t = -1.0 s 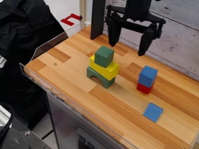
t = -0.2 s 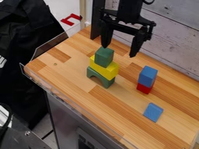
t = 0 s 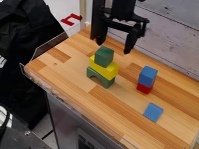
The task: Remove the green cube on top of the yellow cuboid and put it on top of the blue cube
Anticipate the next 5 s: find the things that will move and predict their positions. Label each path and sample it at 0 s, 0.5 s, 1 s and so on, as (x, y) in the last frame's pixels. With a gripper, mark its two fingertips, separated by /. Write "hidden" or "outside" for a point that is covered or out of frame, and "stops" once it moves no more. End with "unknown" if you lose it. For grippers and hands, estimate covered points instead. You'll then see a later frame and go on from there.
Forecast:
green cube: (104, 57) (104, 57) (104, 57) (104, 57) (103, 57) (118, 50) (136, 55) (144, 65) (146, 66) (148, 67) (150, 68)
black robot gripper: (99, 44)/(126, 54) (93, 47)/(119, 56) (91, 50)/(116, 59) (91, 54)/(112, 60) (92, 55)/(110, 60) (108, 48)/(126, 54) (126, 53)/(144, 60) (134, 63)/(152, 70) (136, 64)/(154, 71) (138, 65)/(156, 73) (140, 66)/(158, 74)

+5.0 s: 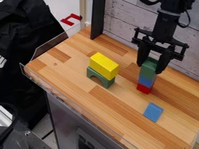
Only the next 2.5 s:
black robot gripper: (140, 66)/(158, 74) (138, 63)/(160, 72) (137, 61)/(162, 70) (133, 57)/(161, 67) (121, 49)/(148, 59) (108, 42)/(135, 50)

